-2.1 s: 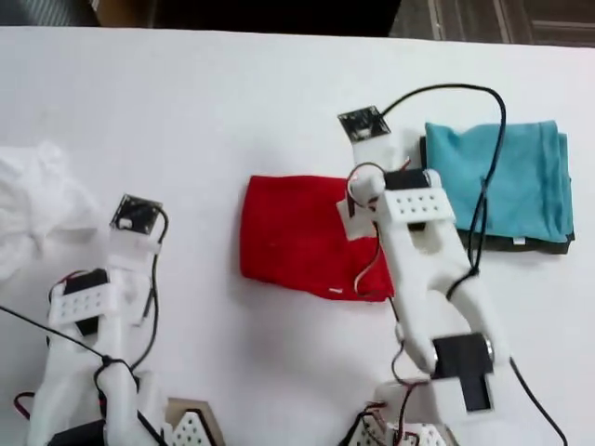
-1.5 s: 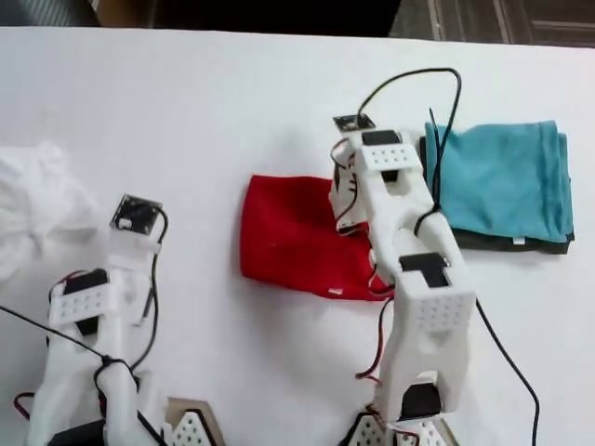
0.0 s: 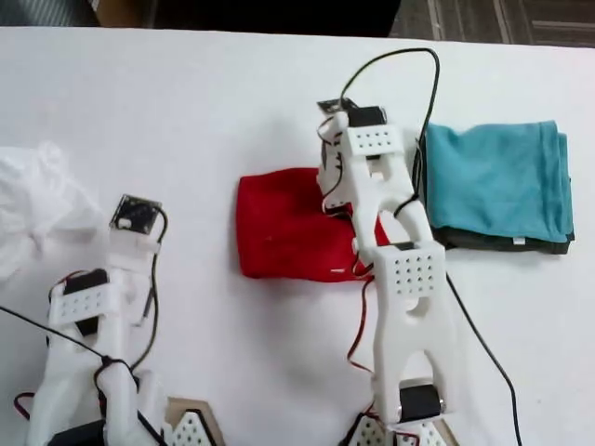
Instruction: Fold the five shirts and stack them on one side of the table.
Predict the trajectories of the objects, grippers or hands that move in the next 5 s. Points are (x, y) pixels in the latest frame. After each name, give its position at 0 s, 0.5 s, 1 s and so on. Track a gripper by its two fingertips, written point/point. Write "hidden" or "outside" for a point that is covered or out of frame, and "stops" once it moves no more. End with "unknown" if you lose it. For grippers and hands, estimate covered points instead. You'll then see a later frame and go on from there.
red shirt: (314, 224) (314, 224) (314, 225) (316, 233) (322, 226) (319, 217) (374, 163) (435, 146) (472, 146) (480, 142) (481, 153)
right gripper: (342, 214)/(366, 207) (345, 214)/(365, 206) (342, 215)/(363, 208) (344, 228)/(369, 221) (349, 221)/(367, 215) (353, 207)/(364, 202) (407, 162)/(417, 159) (470, 150)/(480, 146) (513, 154)/(522, 150) (519, 154)/(528, 150) (518, 162)/(528, 158)

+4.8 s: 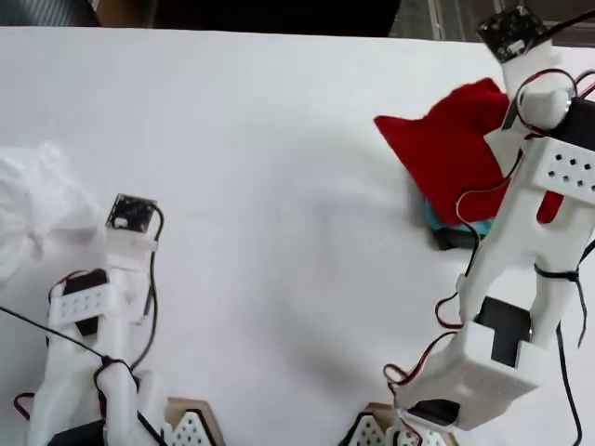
red shirt: (480, 153) (484, 153) (493, 159) (502, 166) (507, 167) stops
right gripper: (516, 163)/(525, 159) (522, 161)/(531, 158) (530, 166)/(540, 162) (535, 168)/(548, 162) (531, 158)/(552, 150) (511, 164)/(535, 155) (480, 181)/(504, 171) (460, 190)/(483, 182) (459, 190)/(476, 184) (457, 190)/(470, 186) (456, 198)/(468, 194)

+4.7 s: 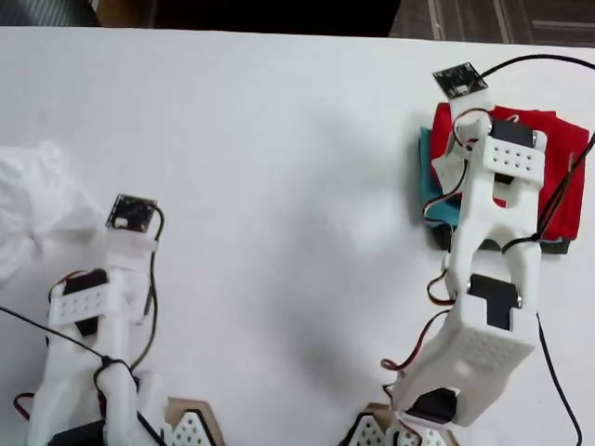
white printed shirt: (33, 204) (33, 204) (33, 204) (33, 204) (33, 204) (33, 204) (33, 204) (33, 204) (33, 204) (36, 203) (67, 212)
left gripper: (119, 302)/(135, 305) (119, 302)/(135, 305) (119, 302)/(135, 305) (119, 302)/(135, 305) (119, 302)/(135, 305) (119, 302)/(135, 305) (110, 297)/(126, 299) (45, 249)/(75, 249) (17, 223)/(53, 221) (42, 206)/(62, 206) (108, 180)/(119, 184)
right gripper: (456, 190)/(468, 187) (456, 203)/(468, 199) (458, 208)/(476, 201) (492, 190)/(516, 184) (522, 175)/(546, 173) (510, 164)/(529, 162) (450, 159)/(469, 156) (375, 226)/(391, 217) (358, 274)/(373, 261) (358, 282)/(374, 269) (358, 282)/(374, 269)

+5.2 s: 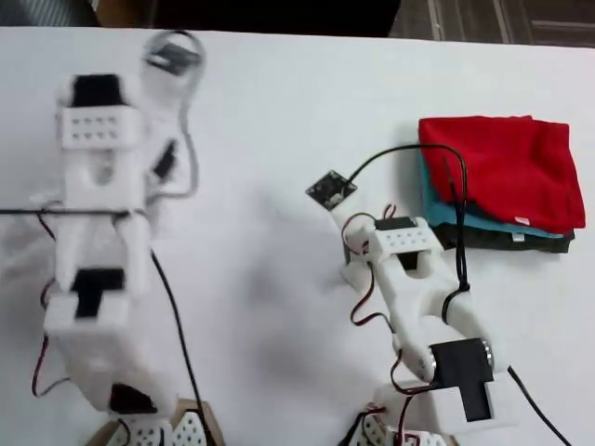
white printed shirt: (86, 218) (155, 239) (199, 251) (200, 251) (200, 251) (229, 237) (263, 224) (278, 222) (282, 224) (276, 225) (258, 226)
left gripper: (142, 170)/(153, 175) (164, 193)/(194, 208) (113, 210)/(153, 229) (18, 274)/(46, 280) (0, 312)/(22, 306) (0, 313)/(24, 306) (1, 301)/(29, 298) (1, 304)/(30, 302) (1, 322)/(26, 315) (2, 330)/(28, 322) (8, 322)/(39, 318)
right gripper: (358, 282)/(374, 269) (358, 282)/(374, 269) (356, 281)/(372, 267) (270, 286)/(285, 258) (230, 300)/(236, 284) (280, 247)/(286, 237) (331, 203)/(340, 196) (307, 220)/(315, 210) (239, 264)/(246, 250) (204, 277)/(211, 261) (218, 244)/(226, 231)

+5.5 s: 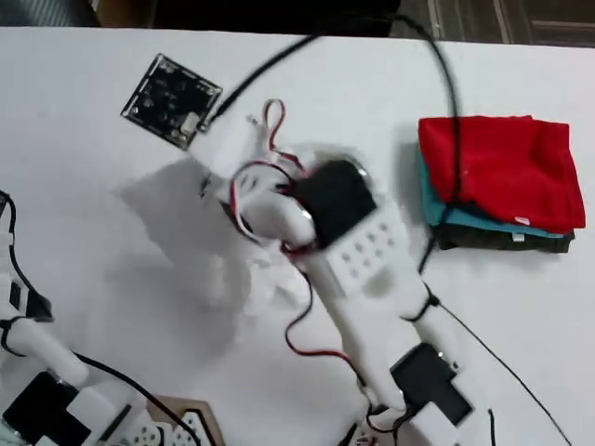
white printed shirt: (240, 228) (256, 239) (264, 241) (268, 237) (274, 233) (272, 234) (273, 233) (267, 235) (275, 232) (275, 232) (279, 229)
left gripper: (14, 315)/(49, 315) (42, 291)/(77, 296) (56, 281)/(91, 288) (59, 283)/(94, 290) (61, 288)/(96, 294) (63, 291)/(99, 296) (64, 292)/(101, 297) (65, 292)/(101, 297) (64, 291)/(100, 297) (63, 288)/(98, 294) (72, 265)/(107, 274)
right gripper: (232, 210)/(241, 201) (240, 227)/(256, 209) (285, 235)/(307, 214) (328, 232)/(354, 214) (355, 224)/(383, 213) (345, 224)/(372, 214) (345, 223)/(369, 214) (333, 228)/(355, 218) (355, 214)/(376, 206) (364, 207)/(378, 202) (371, 189)/(382, 185)

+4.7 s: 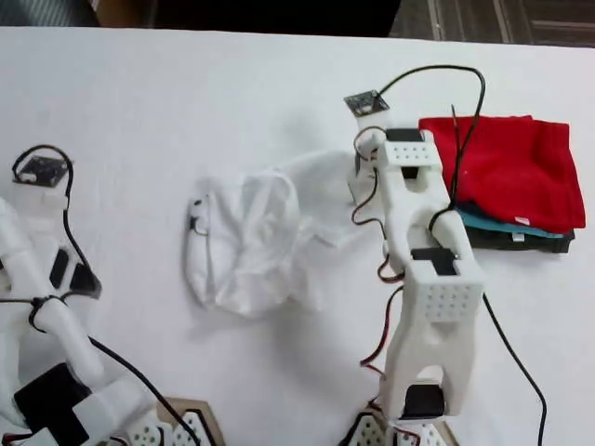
white printed shirt: (275, 231) (282, 228) (312, 212) (316, 213) (320, 214) (323, 217) (323, 223) (329, 221) stops
left gripper: (62, 287)/(98, 293) (78, 250)/(113, 261) (133, 206)/(166, 217) (168, 222)/(198, 237) (204, 238)/(229, 257) (218, 242)/(241, 262) (178, 210)/(201, 229) (268, 240)/(287, 280) (298, 290)/(312, 324) (304, 298)/(317, 324) (298, 293)/(306, 307)
right gripper: (367, 204)/(378, 201) (374, 178)/(384, 175) (402, 149)/(412, 141) (415, 149)/(425, 143) (428, 149)/(439, 144) (438, 151)/(450, 148) (441, 162)/(452, 158) (459, 164)/(470, 161) stops

